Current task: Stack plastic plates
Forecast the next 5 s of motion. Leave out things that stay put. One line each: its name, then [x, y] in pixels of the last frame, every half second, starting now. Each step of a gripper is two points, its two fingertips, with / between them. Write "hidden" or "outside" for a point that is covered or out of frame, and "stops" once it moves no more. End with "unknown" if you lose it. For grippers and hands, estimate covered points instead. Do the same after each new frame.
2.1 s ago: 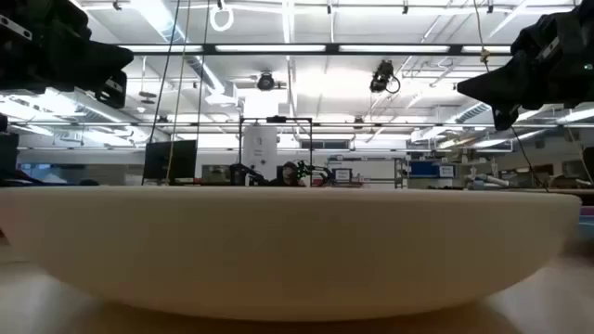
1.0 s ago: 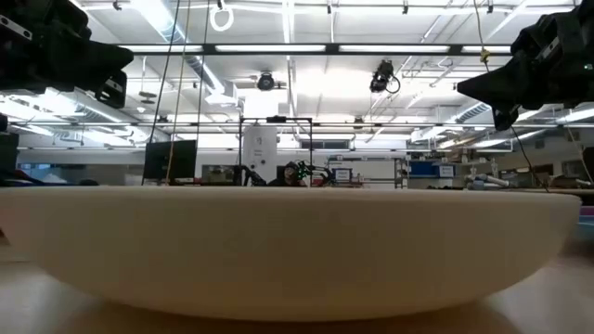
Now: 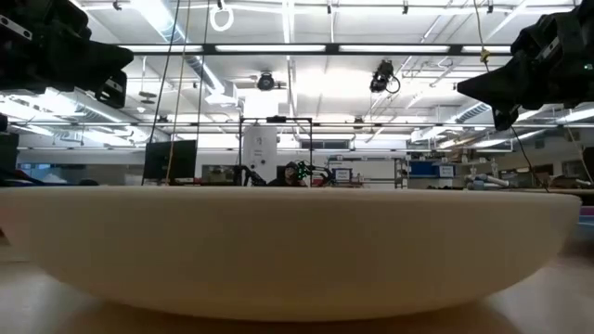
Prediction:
beige plate: [286, 249] [286, 249] [286, 249] [286, 249] [286, 249] [286, 249] [286, 249] [286, 249] [286, 249] [286, 249] [287, 227]
robot's right gripper: [458, 86]/[457, 87] [458, 86]/[457, 87] [456, 88]/[456, 89] [458, 60]/[457, 61] [451, 41]/[450, 42] [383, 20]/[383, 21] outside/[330, 13] outside outside/[454, 140] outside/[446, 249] [505, 314]/[467, 293]

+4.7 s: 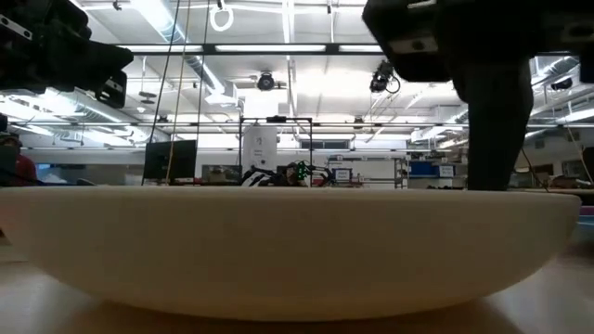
beige plate: [286, 249] [287, 213] [280, 26] [319, 148] [324, 175] [326, 187] [328, 196] [329, 201] stops
purple plate: hidden [527, 216] [527, 216] [527, 216] [527, 216] [527, 216] [527, 216] [527, 216] [527, 216] [527, 216] [460, 193]
robot's right gripper: [554, 325]/[452, 272] [482, 292]/[476, 289] [371, 36]/[367, 35] [338, 152]/[337, 151] [331, 175]/[330, 173] [338, 196]/[337, 193] [334, 175]/[331, 164] [336, 172]/[337, 164] [369, 117]/[370, 116] [479, 197]/[487, 191] [480, 225]/[486, 219]

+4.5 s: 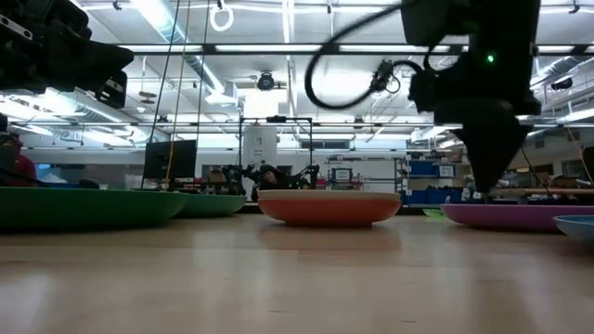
purple plate: [527, 216] [460, 193] [392, 169] [325, 146] [326, 162] [326, 177] [326, 187] stops
robot's right gripper: [479, 197]/[487, 191] [480, 225]/[486, 219] [447, 164]/[447, 164] [346, 151]/[345, 150] [346, 187]/[345, 185] [340, 186]/[337, 181] [326, 148]/[322, 141] [346, 181]/[342, 172] [294, 156]/[296, 149] [292, 175]/[296, 169] [258, 133]/[263, 133]

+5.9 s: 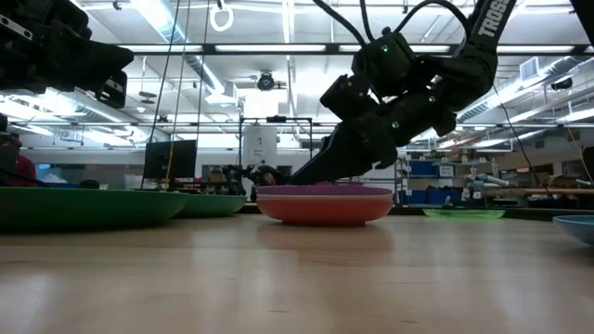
dark green plate: [74, 209] [74, 209] [74, 209] [74, 209] [74, 209] [74, 209] [74, 209] [74, 209] [74, 209] [82, 208] [111, 181]
robot's left gripper: [129, 56]/[128, 55] [129, 56]/[128, 55] [129, 56]/[128, 55] [129, 56]/[128, 55] [129, 57]/[128, 56] outside outside [116, 44]/[114, 41] [132, 165]/[122, 169] [131, 216]/[132, 224] [118, 204]/[119, 204]
robot's right gripper: [295, 177]/[293, 175] [289, 133]/[288, 133] [313, 114]/[311, 111] [350, 37]/[341, 56] [403, 8]/[367, 38] [392, 1]/[359, 34] [398, 7]/[361, 35] outside/[400, 20] outside/[381, 28] stops

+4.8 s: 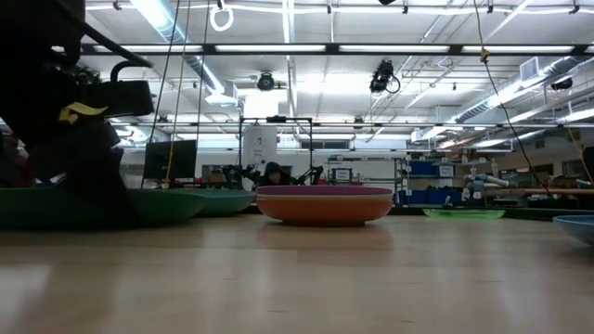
dark green plate: [95, 208] [135, 140] [174, 101] [201, 167] [195, 183] [182, 193] [182, 194] [182, 198] [182, 198] [186, 190] [195, 172]
pale teal-green plate: [195, 202] [196, 202] [197, 202] [197, 202] [194, 203] [182, 204] [182, 204] [182, 204] [182, 204] [185, 197] [194, 178]
robot's left gripper: [129, 219]/[130, 222] [125, 128]/[125, 128] [212, 89]/[213, 90] [227, 162]/[228, 162] [218, 183]/[218, 184] [207, 194]/[208, 195] [203, 185]/[206, 190] [202, 158]/[205, 158] [194, 179]/[198, 183] [177, 195]/[179, 202] [176, 198]/[176, 199]
robot's right gripper: outside/[382, 27] outside/[381, 27] outside/[375, 24] outside/[382, 12] outside/[373, 18] outside/[376, 17] outside/[375, 16] outside/[370, 12] [433, 16]/[379, 47] [396, 31]/[356, 57] outside/[370, 7]

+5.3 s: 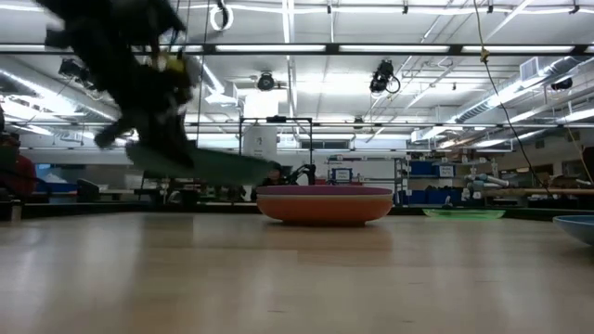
dark green plate: [200, 161] [206, 102] [212, 43] [248, 13] [328, 26] [409, 39] [550, 106] [592, 165] [592, 186] [592, 181] [592, 176]
pale teal-green plate: [200, 167] [206, 108] [212, 50] [247, 20] [327, 34] [407, 47] [549, 114] [592, 173] hidden hidden hidden
robot's left gripper: [194, 159]/[192, 160] outside outside outside outside outside outside outside outside outside [187, 8]/outside
robot's right gripper: outside outside outside outside outside outside/[424, 2] outside outside outside outside outside

